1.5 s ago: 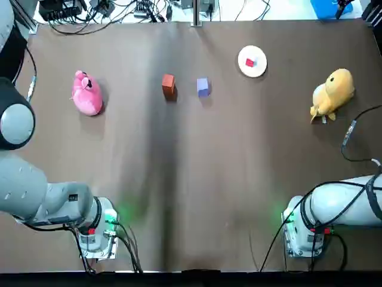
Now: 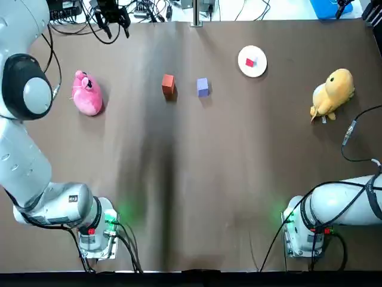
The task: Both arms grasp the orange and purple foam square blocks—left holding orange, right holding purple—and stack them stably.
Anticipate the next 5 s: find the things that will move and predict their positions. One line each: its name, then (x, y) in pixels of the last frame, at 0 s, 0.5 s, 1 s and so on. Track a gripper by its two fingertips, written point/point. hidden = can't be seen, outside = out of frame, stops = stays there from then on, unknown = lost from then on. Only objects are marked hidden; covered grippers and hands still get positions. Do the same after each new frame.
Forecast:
left gripper: (110, 38)/(128, 37) (119, 41)/(133, 37) (127, 45)/(138, 37) (136, 50)/(144, 38) (146, 63)/(151, 46) (158, 77)/(161, 58) (163, 85)/(165, 67) (166, 90)/(168, 72) (167, 91)/(169, 75) (169, 91)/(170, 78) (173, 91)/(174, 79)
right gripper: (337, 19)/(341, 13) (331, 20)/(342, 15) (324, 22)/(344, 17) (309, 27)/(333, 22) (260, 47)/(279, 38) (223, 57)/(243, 56) (205, 76)/(220, 87) (203, 74)/(206, 88) (203, 76)/(205, 89) (204, 78)/(205, 90) (204, 81)/(205, 92)

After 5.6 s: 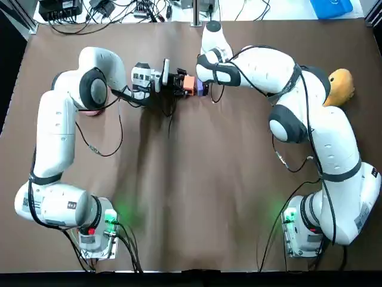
purple foam block: (202, 87) (206, 81) (199, 77) (191, 74) (190, 78) stops
right gripper: (204, 83)/(205, 95) (206, 75)/(206, 86) (199, 72)/(199, 83) (191, 69)/(191, 80) (191, 73)/(191, 84) stops

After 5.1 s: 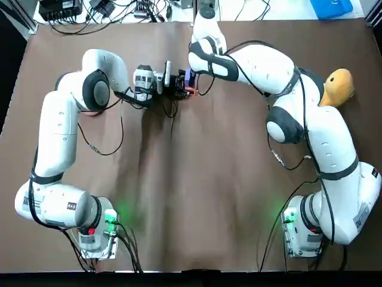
left gripper: (190, 94)/(192, 82) (190, 94)/(192, 82) (190, 94)/(192, 82) (189, 94)/(191, 81) (189, 96)/(190, 76) (188, 96)/(188, 75) (186, 93)/(186, 74) (177, 87)/(179, 68) (165, 76)/(169, 59) (153, 59)/(154, 48) (141, 48)/(142, 41)
right gripper: (192, 74)/(191, 85) (192, 73)/(191, 85) (192, 72)/(191, 84) (192, 72)/(192, 85) (192, 69)/(191, 84) (194, 67)/(193, 85) (208, 50)/(206, 66) (239, 21)/(236, 35) outside outside (322, 2)/(346, 5)

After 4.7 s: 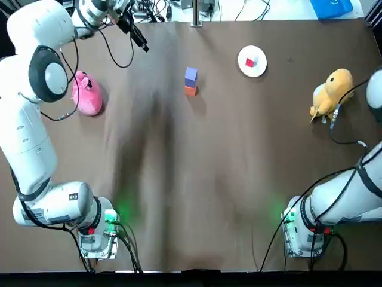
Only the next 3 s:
left gripper: (147, 51)/(147, 42) (136, 45)/(136, 40) (121, 37)/(107, 30) (111, 20)/(91, 17) (108, 16)/(88, 13) (104, 15)/(84, 10) (98, 12)/(77, 8)
right gripper: outside (322, 2)/(346, 5) (325, 3)/(349, 6) (328, 8)/(353, 9) (328, 12)/(352, 12) stops

